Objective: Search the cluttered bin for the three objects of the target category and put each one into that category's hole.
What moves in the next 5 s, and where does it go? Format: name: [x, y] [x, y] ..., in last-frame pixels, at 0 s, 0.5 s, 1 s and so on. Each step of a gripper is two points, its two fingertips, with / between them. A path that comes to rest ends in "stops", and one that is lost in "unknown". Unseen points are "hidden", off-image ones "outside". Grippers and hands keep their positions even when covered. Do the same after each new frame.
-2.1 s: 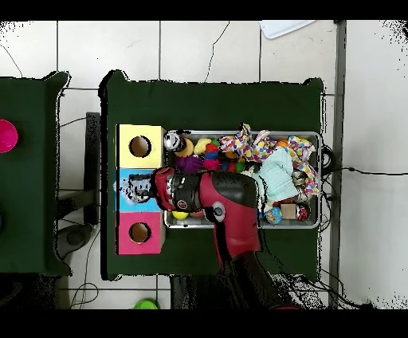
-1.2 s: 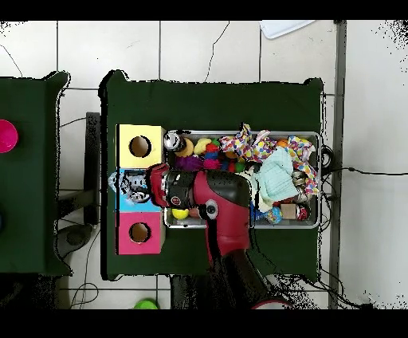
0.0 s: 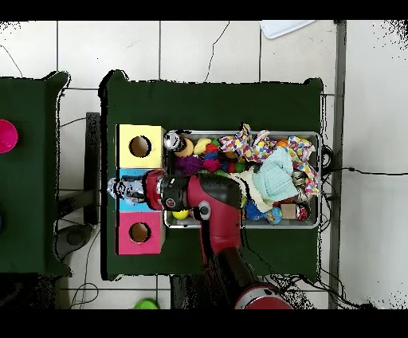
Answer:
blue patterned cloth: [126, 189] [127, 190] [127, 192] [130, 194] [131, 196] [130, 196] [130, 195] [130, 192] [139, 191] [144, 191] [143, 191]
gripper: [129, 183]/[131, 191] [129, 185]/[131, 194] [130, 187]/[132, 196] [132, 191]/[133, 199] [133, 193]/[134, 202] [133, 191]/[135, 204] [132, 191]/[134, 203] [132, 187]/[135, 199] [141, 187]/[144, 199] [147, 186]/[150, 198] [146, 186]/[149, 198]

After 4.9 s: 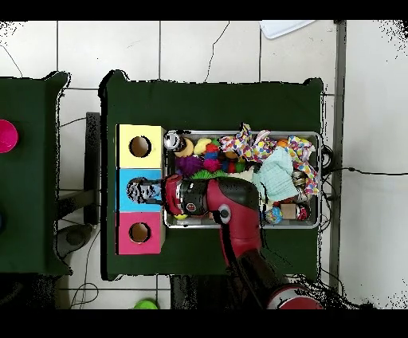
blue patterned cloth: [143, 191] [138, 189] [129, 189] [126, 189] [126, 189] [127, 191] [127, 193] stops
gripper: [146, 186]/[149, 199] [139, 183]/[142, 196] [131, 182]/[134, 195] [129, 183]/[132, 195] [129, 183]/[133, 196] [129, 186]/[132, 198] [130, 188]/[132, 200] [130, 191]/[133, 204] [129, 191]/[131, 203] stops

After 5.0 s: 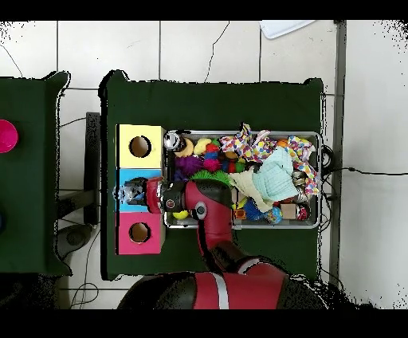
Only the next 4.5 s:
blue patterned cloth: [130, 193] [134, 194] [141, 196] [149, 199] [151, 198] [148, 197] [146, 195] [142, 193] [140, 190] [138, 190]
gripper: [129, 188]/[131, 200] [133, 188]/[135, 200] [145, 192]/[148, 204] [156, 195]/[159, 207] [157, 194]/[159, 206] [156, 192]/[159, 203] [152, 191]/[156, 202] [150, 188]/[153, 199] [145, 182]/[148, 194] [140, 183]/[144, 195]

